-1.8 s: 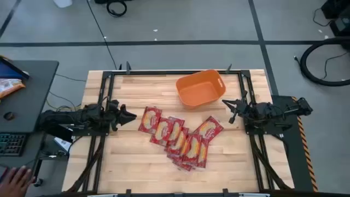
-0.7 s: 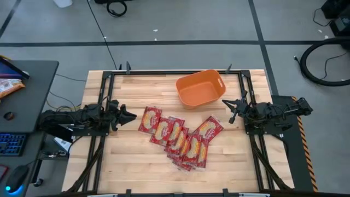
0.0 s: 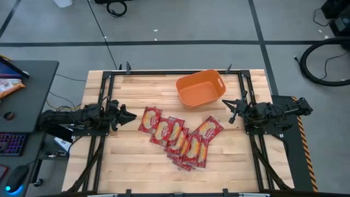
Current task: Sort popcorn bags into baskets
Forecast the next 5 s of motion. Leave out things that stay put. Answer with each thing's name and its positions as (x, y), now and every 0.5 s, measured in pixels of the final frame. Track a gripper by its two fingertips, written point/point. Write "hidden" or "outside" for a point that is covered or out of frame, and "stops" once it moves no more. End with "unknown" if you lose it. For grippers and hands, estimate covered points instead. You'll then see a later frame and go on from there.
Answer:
robot's left gripper: (136, 116)/(136, 118) (136, 116)/(136, 118) (136, 103)/(137, 105) (133, 96)/(134, 97) (126, 88)/(125, 88) (126, 79)/(125, 79) (132, 76)/(131, 77) (135, 79)/(134, 80) (137, 80)/(137, 81) stops
robot's right gripper: (222, 100)/(222, 100) (222, 100)/(222, 100) (222, 100)/(222, 100) (222, 100)/(222, 100) (230, 90)/(230, 90) (231, 86)/(231, 86) (212, 83)/(212, 83) (195, 113)/(195, 113) (213, 131)/(213, 131) (218, 136)/(216, 131) (218, 137)/(216, 131)

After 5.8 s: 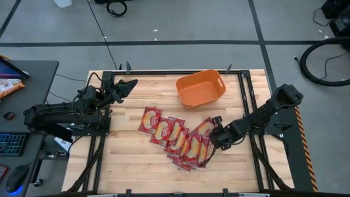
red popcorn bag: (206, 130) (207, 123) (204, 101) (198, 95) (200, 92) stops
red popcorn bag: (192, 148) (192, 148) (193, 149) (193, 149) (193, 149) (193, 149) (193, 149) (193, 149) (193, 149) (198, 142) (204, 121)
robot's left gripper: (137, 80)/(137, 81) (137, 80)/(137, 81) (138, 80)/(138, 82) (138, 81)/(138, 82) (139, 81)/(138, 83) (141, 85)/(142, 87) (144, 91)/(144, 92) (145, 94)/(145, 96) stops
robot's right gripper: (214, 134)/(214, 134) (219, 125)/(219, 125) (211, 101)/(211, 100) (205, 95)/(205, 95) (207, 93)/(207, 89) (205, 123)/(206, 119) (201, 147)/(204, 145) (197, 155)/(202, 155) (196, 154)/(198, 154) (202, 153)/(202, 153) (209, 126)/(209, 126)

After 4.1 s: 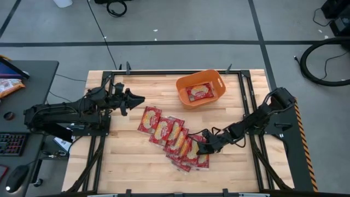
red popcorn bag: (192, 149) (200, 141) (205, 113) (205, 90) (200, 89) (196, 92) stops
red popcorn bag: (150, 120) (150, 120) (150, 120) (150, 120) (150, 120) (150, 120) (150, 120) (150, 120) (151, 120) (152, 121) (158, 119)
robot's left gripper: (145, 98)/(145, 100) (145, 98)/(145, 100) (145, 95)/(145, 96) (144, 91)/(144, 93) (144, 105)/(145, 106) (143, 117)/(146, 117) (148, 126)/(153, 126) (142, 122)/(147, 123) (140, 122)/(146, 123) (144, 123)/(146, 123) (149, 122)/(149, 122)
robot's right gripper: (197, 154)/(197, 154) (205, 150)/(205, 150) (208, 118)/(208, 118) (208, 92)/(208, 92) (201, 94)/(204, 95) (204, 96)/(206, 96) (207, 99)/(209, 96) (205, 104)/(207, 100) (205, 105)/(207, 102) (204, 104)/(206, 100) (202, 106)/(203, 102)

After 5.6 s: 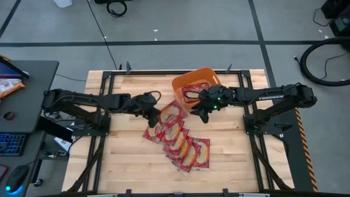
red popcorn bag: (172, 114) (174, 108) (181, 101) (190, 91) (198, 84) (199, 89) (199, 91) stops
red popcorn bag: (156, 129) (156, 129) (156, 129) (156, 129) (156, 129) (156, 129) (156, 128) (156, 128) (159, 123) (168, 110) (177, 93)
robot's left gripper: (162, 112)/(162, 112) (165, 106)/(165, 106) (167, 103)/(168, 103) (162, 103)/(164, 107) (165, 117)/(168, 120) (162, 124)/(168, 129) (160, 128)/(165, 132) (160, 129)/(164, 133) (163, 131)/(163, 131) (171, 113)/(171, 114) (178, 98)/(178, 98)
robot's right gripper: (190, 113)/(191, 109) (187, 110)/(189, 104) (186, 100)/(186, 98) (199, 90)/(199, 89) (206, 82)/(207, 81) (205, 88)/(207, 86) (209, 82)/(212, 79) (210, 84)/(213, 81) (207, 89)/(209, 86) (202, 96)/(204, 94) (199, 89)/(200, 88)

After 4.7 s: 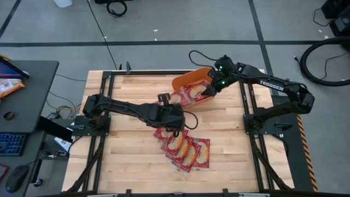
red popcorn bag: (172, 101) (183, 91) (195, 87) (195, 91) (194, 92) stops
robot's left gripper: (174, 106)/(174, 107) (185, 93)/(185, 93) (194, 90)/(194, 90) (198, 92)/(199, 94) (192, 114)/(193, 118) (177, 127)/(177, 131) (177, 126)/(180, 131) (175, 129)/(180, 135) (172, 130)/(175, 134) (171, 131)/(171, 131) (181, 128)/(181, 128)
robot's right gripper: (201, 95)/(203, 93) (205, 81)/(208, 80) (219, 75)/(223, 74) (220, 76)/(223, 75) (220, 77)/(223, 75) (219, 78)/(222, 76) (218, 81)/(220, 78) (216, 84)/(218, 81) (215, 86)/(217, 83) (215, 86)/(217, 82) (216, 98)/(215, 92)

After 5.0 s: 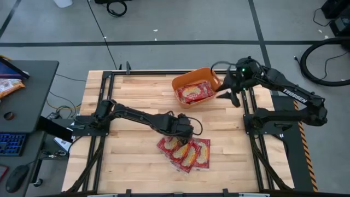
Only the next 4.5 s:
red popcorn bag: (173, 125) (180, 113) (188, 101) (195, 89) stops
red popcorn bag: (171, 140) (171, 140) (171, 140) (171, 140) (171, 140) (171, 140) (170, 139) (168, 138) (170, 137) (183, 126)
robot's left gripper: (181, 128)/(181, 128) (197, 118)/(197, 118) (202, 85)/(202, 85) (198, 89)/(199, 91) (200, 123)/(201, 126) (182, 137)/(187, 143) (181, 138)/(185, 145) (173, 139)/(178, 145) (173, 141)/(173, 142) (187, 136)/(187, 136)
robot's right gripper: (216, 98)/(215, 92) (217, 96)/(217, 90) (222, 85)/(224, 79) stops

